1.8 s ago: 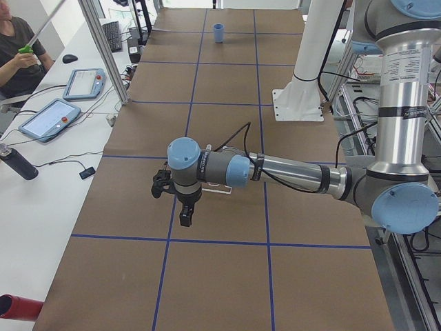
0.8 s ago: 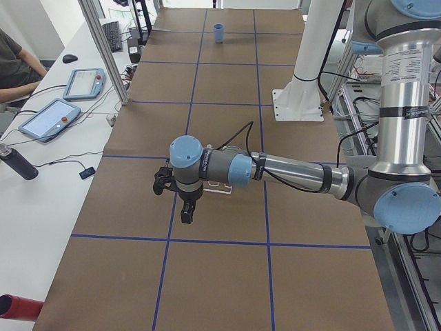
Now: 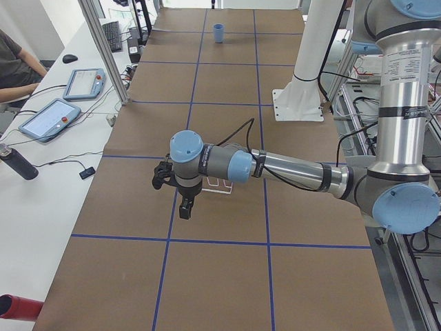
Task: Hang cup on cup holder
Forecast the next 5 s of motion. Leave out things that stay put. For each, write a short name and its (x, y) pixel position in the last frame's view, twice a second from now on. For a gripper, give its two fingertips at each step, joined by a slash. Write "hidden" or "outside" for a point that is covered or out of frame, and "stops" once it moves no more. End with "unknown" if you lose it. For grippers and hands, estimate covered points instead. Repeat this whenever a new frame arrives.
light blue cup: (218, 33) (218, 33) (218, 33) (218, 33) (218, 33) (218, 32) (217, 30) (215, 27) (213, 21) (211, 17) (203, 20)
robot's left gripper: (188, 216)/(195, 193) (188, 216)/(195, 194) (188, 216)/(195, 193) (188, 214)/(195, 192) (188, 211)/(195, 189) (188, 211)/(195, 188) (188, 210)/(195, 188) (187, 209)/(194, 187) (177, 188)/(185, 167) (178, 161)/(183, 141) (177, 149)/(182, 130)
robot's right gripper: (212, 7)/(212, 2) (213, 10)/(212, 6) (214, 16)/(213, 11) (217, 22)/(215, 16) (217, 25)/(216, 19) (217, 27)/(216, 21) (217, 26)/(217, 25) (214, 19)/(214, 19) (211, 17)/(212, 17) (211, 13)/(211, 13) (199, 16)/(199, 16)

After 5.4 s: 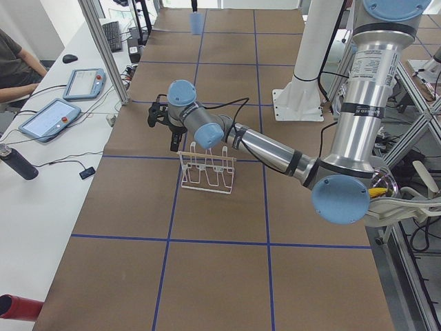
light blue cup: (196, 23) (198, 20) (199, 17) (199, 15) (193, 21) (190, 25) (189, 28) (188, 30) (189, 31) (191, 32) (192, 33)
robot's left gripper: (175, 148)/(180, 129) (174, 146)/(179, 127) (178, 131)/(181, 112) (191, 97)/(191, 79) (194, 78)/(191, 58) (197, 60)/(190, 41) (196, 53)/(189, 36) (197, 50)/(189, 33) (197, 50)/(189, 34) (198, 49)/(190, 32) (198, 47)/(192, 34)
robot's right gripper: (195, 18)/(195, 18) (205, 14)/(205, 15) (208, 13)/(209, 14) (200, 17)/(200, 18) (196, 24)/(196, 25) (191, 30)/(191, 31) (190, 34)/(190, 35) (192, 37)/(192, 37) (193, 37)/(194, 37) stops

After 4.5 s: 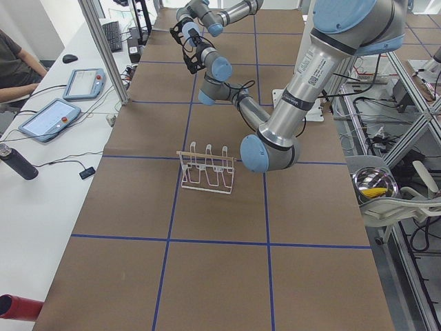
light blue cup: (191, 32) (192, 33) (194, 34) (192, 41) (186, 49) (179, 57) (174, 72) (170, 89) hidden (148, 112) (151, 120)
robot's left gripper: (198, 49)/(190, 32) (198, 47)/(192, 33) (200, 47)/(194, 35) (199, 54)/(193, 42) (187, 62)/(182, 49) (183, 71)/(179, 57) (179, 80)/(175, 65) (173, 102)/(169, 87) (170, 114)/(166, 98) (157, 120)/(156, 103) (137, 132)/(140, 116)
robot's right gripper: (195, 38)/(195, 38) (196, 38)/(196, 39) (192, 33)/(199, 43) (190, 20)/(195, 35) (188, 17)/(192, 28) (190, 22)/(193, 29) (193, 23)/(196, 25) (193, 21)/(194, 18) (191, 20)/(191, 15) stops

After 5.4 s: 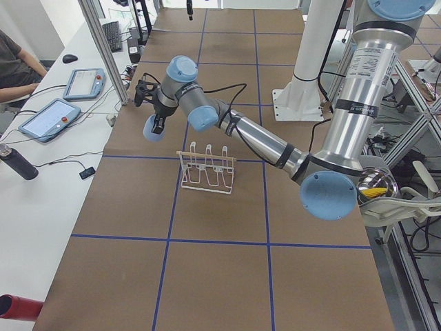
light blue cup: (154, 128) (175, 130) (191, 132) (195, 133) (195, 136) (195, 139) (196, 147) (197, 152) stops
robot's left gripper: (151, 133)/(154, 118) (179, 130)/(180, 117) (189, 133)/(190, 121) (193, 133)/(194, 121) (192, 135)/(195, 124) (192, 139)/(194, 128) (193, 143)/(196, 132) (194, 145)/(197, 133) (194, 147)/(199, 132) (185, 163)/(192, 147) (176, 192)/(186, 174)
robot's right gripper: (191, 19)/(191, 13) (192, 18)/(192, 11) (194, 18)/(194, 11) (194, 18)/(194, 11) (194, 18)/(195, 11) (195, 18)/(195, 11) (195, 17)/(196, 11) (196, 17)/(196, 10) (199, 16)/(199, 9) (209, 9)/(210, 3) (213, 7)/(214, 1)

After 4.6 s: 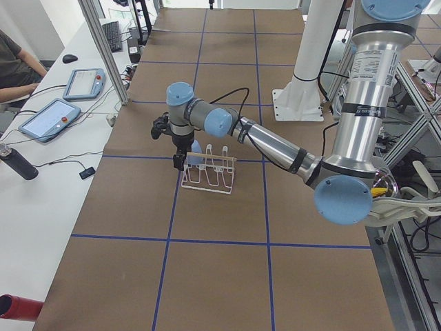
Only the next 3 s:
robot's left gripper: (183, 167)/(190, 151) (176, 199)/(186, 180) (167, 197)/(176, 178) (166, 192)/(175, 173) (171, 194)/(178, 174) (169, 191)/(177, 171) (169, 190)/(177, 170)

